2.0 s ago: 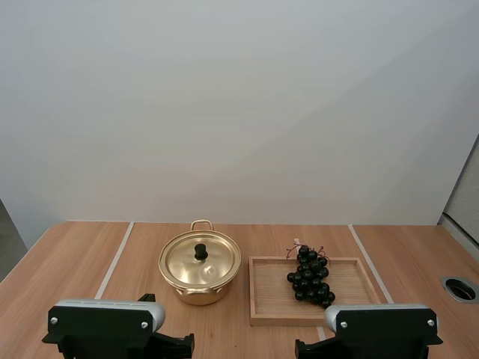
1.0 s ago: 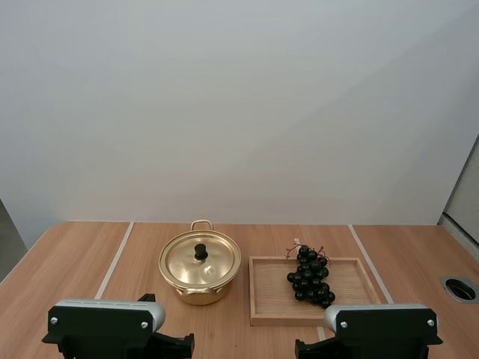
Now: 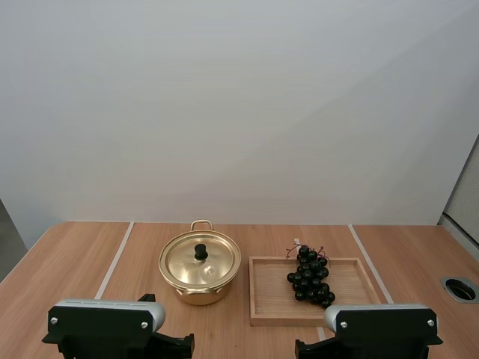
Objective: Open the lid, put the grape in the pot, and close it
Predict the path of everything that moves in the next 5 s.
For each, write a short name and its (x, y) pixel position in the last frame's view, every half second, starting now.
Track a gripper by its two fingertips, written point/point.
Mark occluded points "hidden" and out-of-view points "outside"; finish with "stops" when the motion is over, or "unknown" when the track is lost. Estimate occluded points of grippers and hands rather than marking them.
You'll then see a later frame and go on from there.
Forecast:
gold pot lid with black knob: (200, 259) (200, 259) (200, 259) (200, 259) (200, 259) (200, 259) (200, 259) (200, 259) (199, 259) (199, 258) (197, 248)
robot's left gripper: (151, 300)/(151, 300) (151, 300)/(151, 300) (151, 300)/(151, 300) (151, 300)/(151, 300) (139, 260)/(139, 260) (119, 219)/(119, 219) (123, 219)/(152, 221) (141, 207)/(181, 219) (182, 226)/(208, 243) (188, 239)/(211, 257) (195, 246)/(204, 253)
robot's right gripper: (335, 312)/(335, 312) (335, 312)/(335, 312) (335, 312)/(335, 312) (334, 312)/(335, 312) (337, 297)/(337, 297) (345, 253)/(345, 253) (309, 259)/(355, 259) (302, 276)/(345, 276) (301, 276)/(344, 277) (300, 276)/(344, 277) (298, 265)/(341, 267)

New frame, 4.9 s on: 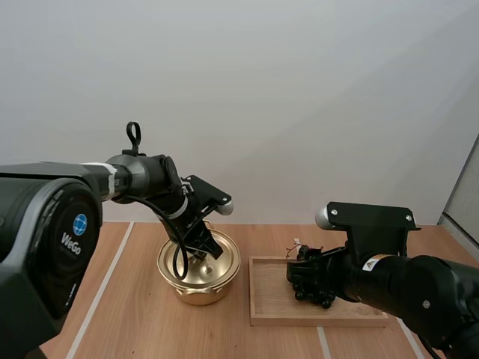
gold pot lid with black knob: (198, 258) (189, 208) (180, 158) (171, 110) (160, 75) (148, 44) (134, 31) (120, 17) (109, 6) (105, 7) (108, 17)
bunch of dark grapes: (311, 277) (311, 277) (311, 277) (311, 277) (311, 278) (304, 276) (270, 267) (235, 257) (208, 253) (205, 265) (204, 267)
robot's left gripper: (195, 246)/(203, 252) (194, 209)/(203, 216) (178, 126)/(191, 137) (161, 100)/(178, 113) (149, 88)/(169, 103) (127, 13)/(153, 32) outside outside outside outside outside
robot's right gripper: (298, 267)/(341, 268) (294, 262)/(335, 259) (290, 264)/(325, 263) (287, 262)/(319, 261) (292, 262)/(314, 261) (294, 262)/(312, 261) (267, 216)/(283, 211) (197, 212)/(212, 204) (189, 245)/(202, 237) (178, 244)/(208, 227) (209, 228)/(210, 228)

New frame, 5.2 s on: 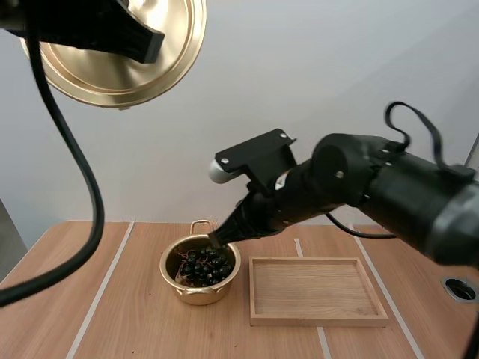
gold pot lid with black knob: (112, 23) (147, 113) (181, 203) (198, 250) (199, 258) stops
robot's left gripper: outside/(123, 13) (160, 129)/(174, 138) (192, 208)/(201, 216) (195, 235)/(204, 242) (198, 244)/(206, 251) (191, 234)/(214, 254) (188, 211)/(194, 217) (174, 218)/(174, 219) (159, 225)/(160, 226) (149, 227)/(149, 228) (150, 265)/(151, 265)
robot's right gripper: (234, 224)/(234, 224) (293, 250)/(293, 250) (310, 263)/(311, 263) (311, 263)/(311, 262) (311, 263)/(311, 262) (311, 263)/(311, 262) (310, 255)/(310, 255) (317, 243)/(317, 243) (334, 239)/(334, 239) (350, 231)/(351, 231) (337, 284)/(338, 284)

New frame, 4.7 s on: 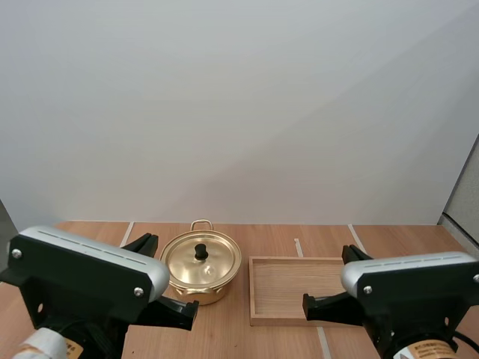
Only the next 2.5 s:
robot's left gripper: (152, 242)/(153, 242) (148, 272)/(148, 272) (147, 292)/(148, 292) (146, 300)/(146, 300) stops
robot's right gripper: (345, 251)/(345, 251) (341, 285)/(341, 285) (341, 300)/(341, 300) (339, 312)/(339, 312) stops

